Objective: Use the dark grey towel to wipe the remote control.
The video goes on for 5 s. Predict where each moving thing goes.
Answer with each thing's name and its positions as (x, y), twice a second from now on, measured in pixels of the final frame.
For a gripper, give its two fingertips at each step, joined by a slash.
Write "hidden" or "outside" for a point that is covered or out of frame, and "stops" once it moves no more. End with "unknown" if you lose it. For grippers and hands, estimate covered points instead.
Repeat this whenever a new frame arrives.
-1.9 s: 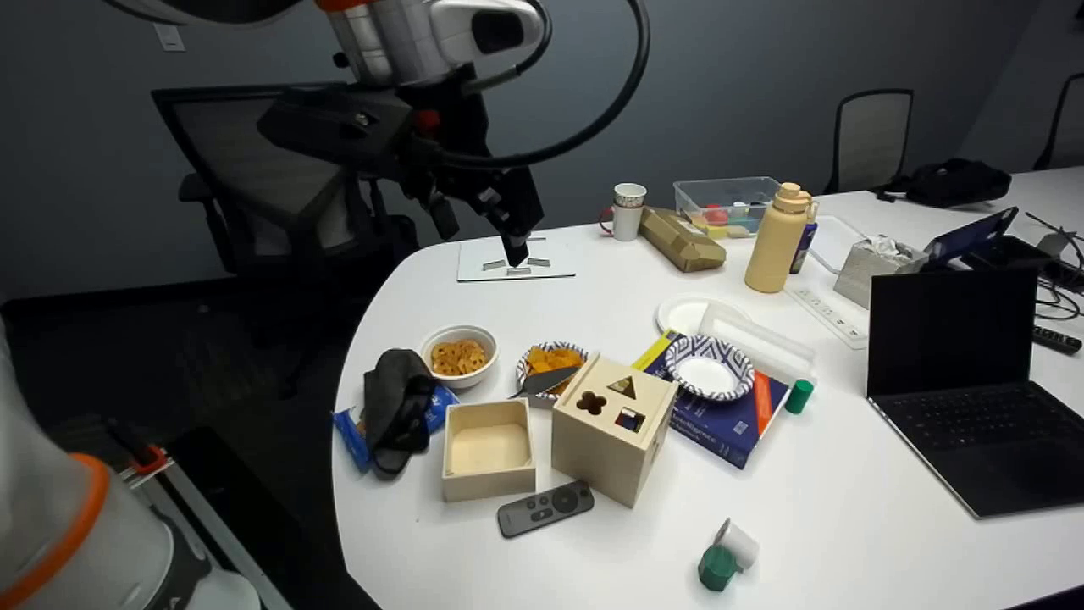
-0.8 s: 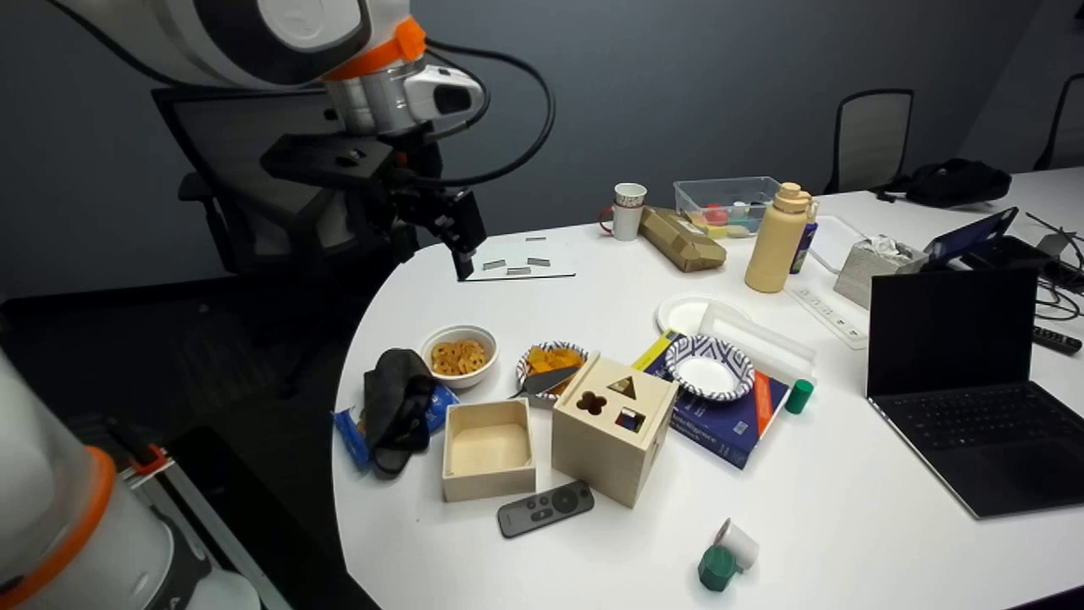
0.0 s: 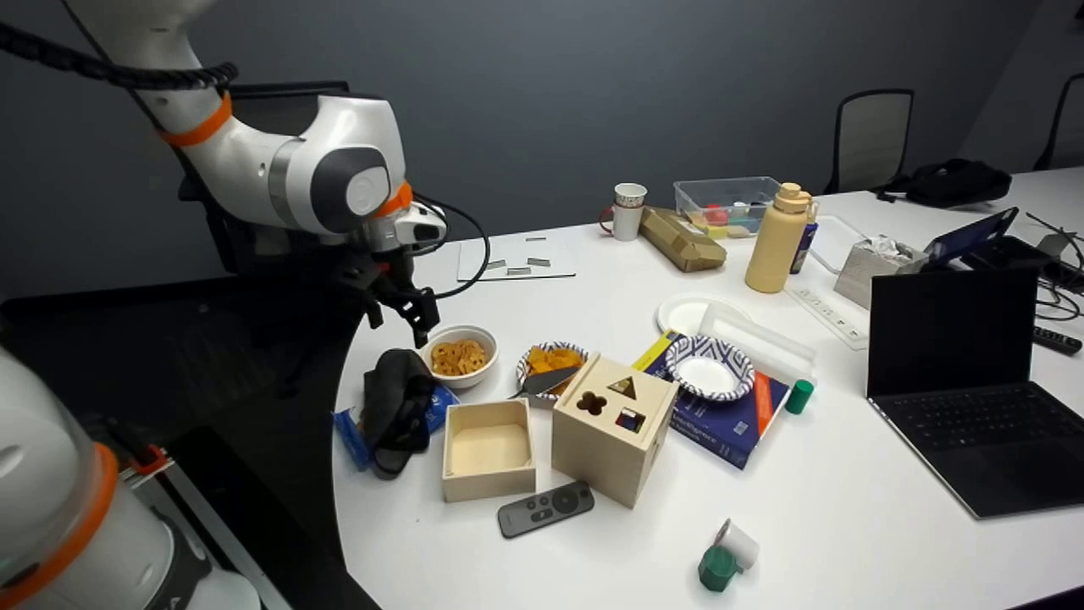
dark grey towel: (396, 408) (396, 408) (396, 409) (393, 410) (389, 397) (385, 358) (407, 367) (445, 407) (534, 442) (597, 496) (598, 504)
blue snack bag: (393, 422) (393, 422) (393, 421) (391, 419) (385, 412) (381, 402) stops
gripper: (422, 343)/(379, 326) (406, 371)/(369, 348) (401, 386)/(365, 362) (393, 387)/(375, 375) (384, 376)/(381, 374) (379, 335)/(376, 333) (399, 327)/(397, 325) (450, 383)/(450, 380) (537, 414)/(538, 410) (603, 472)/(604, 467) (601, 479)/(601, 474)

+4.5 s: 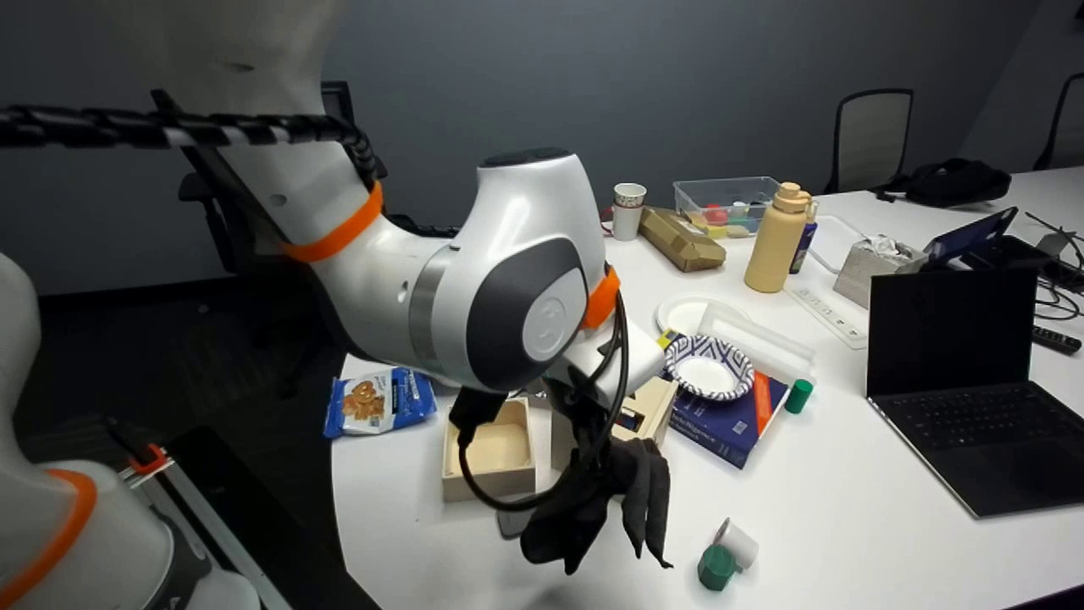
dark grey towel: (601, 500) (598, 505) (600, 529) (603, 554) (598, 566) (591, 574) (583, 568) (580, 559) (595, 552) (576, 562) (557, 572)
gripper: (605, 474)/(605, 468) (601, 480)/(601, 474) (576, 520)/(577, 514) (608, 536)/(610, 530) (641, 554)/(642, 548) (629, 590)/(630, 584) (591, 578)/(593, 572) (597, 565)/(599, 560) (633, 565)/(634, 559) (638, 601)/(639, 595) (589, 592)/(590, 586)

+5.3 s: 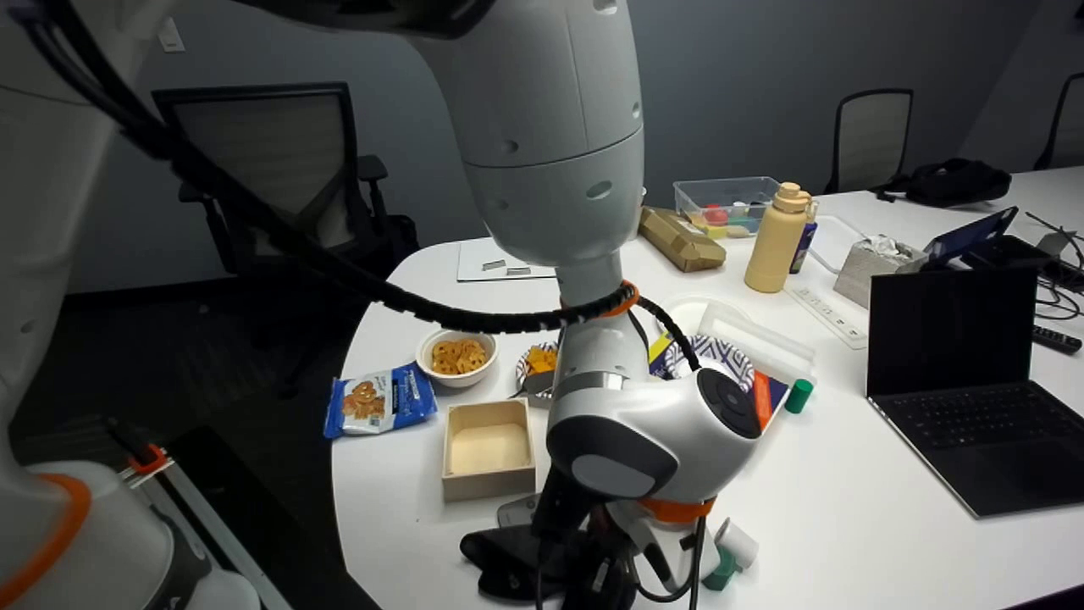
dark grey towel: (550, 566) (580, 545) (610, 544) (599, 561) (573, 567) (558, 552) (567, 547) (580, 531) (543, 490) (487, 454) (437, 428)
grey remote control: (545, 508) (548, 512) (555, 524) (543, 543) (514, 550) (500, 535) (510, 531) (530, 538) (539, 542) stops
gripper: (576, 572)/(577, 566) (605, 549)/(607, 544) (641, 558)/(642, 553) (635, 592)/(637, 587) (591, 590)/(593, 585) (582, 554)/(583, 548) (595, 547)/(596, 542) (602, 527)/(603, 521) (558, 463)/(557, 457) (493, 422)/(492, 418) (444, 376)/(442, 373)

